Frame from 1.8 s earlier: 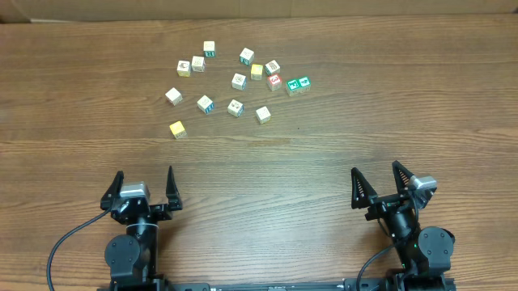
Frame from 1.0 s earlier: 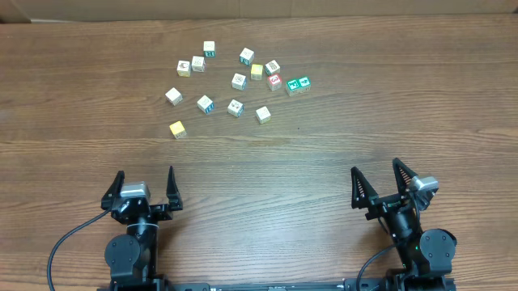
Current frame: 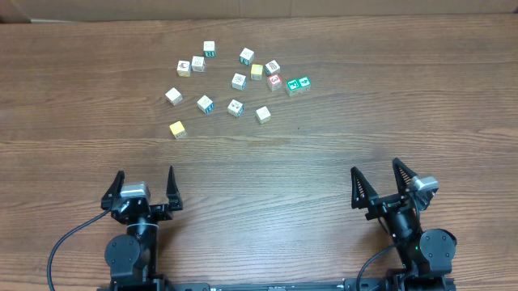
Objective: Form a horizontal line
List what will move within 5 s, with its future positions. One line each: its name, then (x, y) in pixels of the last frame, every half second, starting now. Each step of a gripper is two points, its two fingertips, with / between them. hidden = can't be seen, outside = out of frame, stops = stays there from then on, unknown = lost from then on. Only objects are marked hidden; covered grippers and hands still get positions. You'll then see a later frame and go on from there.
robot's left gripper: (125, 173)/(169, 170) (125, 173)/(169, 170) (125, 173)/(169, 170) (125, 173)/(169, 170) (137, 172)/(176, 169) (162, 170)/(185, 168) (152, 150)/(192, 158) (198, 100)/(243, 117) (249, 91)/(286, 111) (258, 94)/(287, 117) (255, 98)/(277, 117)

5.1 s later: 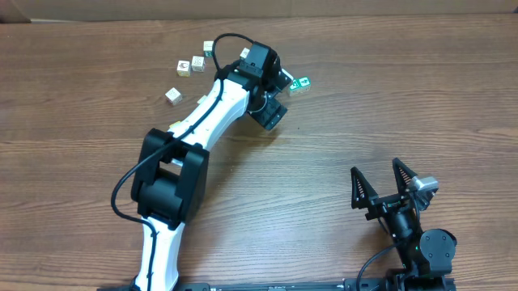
robot's left gripper: (255, 100)/(277, 119) (257, 108)/(274, 123) (262, 109)/(271, 117) (263, 110)/(268, 115) (262, 110)/(267, 114) (246, 88)/(252, 91) (165, 101)/(173, 102) (111, 129)/(119, 128) (100, 136)/(108, 135) (102, 136)/(109, 136) (101, 144)/(108, 143)

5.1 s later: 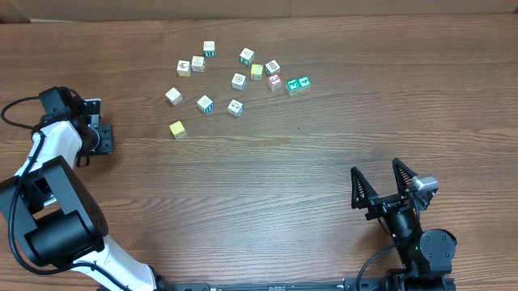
robot's left gripper: (101, 144)/(108, 143) (100, 145)/(112, 144) (96, 143)/(110, 142) (85, 66)/(115, 70) (92, 91)/(127, 92) (75, 133)/(115, 124) (83, 152)/(119, 143) (91, 149)/(126, 144) (98, 146)/(124, 144) (100, 147)/(119, 145) (83, 140)/(114, 138)

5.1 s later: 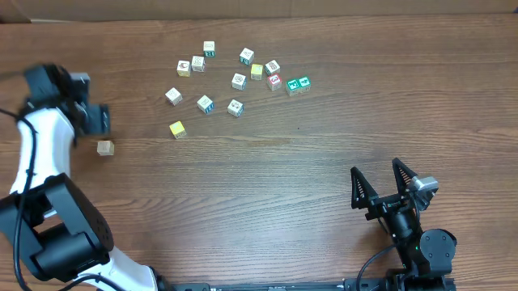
robot's left gripper: (74, 122)/(107, 120) (142, 41)/(180, 61) (187, 67)/(215, 85) (189, 79)/(213, 96) (192, 84)/(212, 100) (194, 91)/(212, 106) (199, 94)/(212, 105) (203, 99)/(211, 105) (203, 100)/(209, 104) (194, 79)/(201, 82) (142, 77)/(151, 79)

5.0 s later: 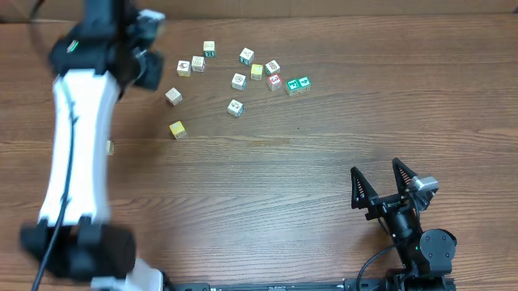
robot's left gripper: (142, 77)/(151, 79) (136, 132)/(143, 132) (134, 148)/(141, 148) (122, 150)/(129, 149) (121, 146)/(129, 146) (123, 147)/(130, 147) (124, 149)/(131, 149) (121, 150)/(130, 150) (120, 150)/(131, 149) (118, 144)/(129, 143) (118, 137)/(131, 137)

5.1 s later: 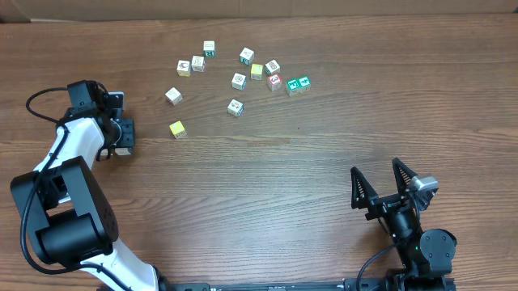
robot's left gripper: (118, 136)/(131, 136) (117, 58)/(134, 60) (172, 90)/(188, 91) (163, 115)/(183, 110) (172, 133)/(194, 122) (168, 134)/(199, 118) (173, 136)/(197, 124) (178, 134)/(191, 127) (180, 133)/(190, 128) (181, 134)/(187, 131) (159, 107)/(166, 106)

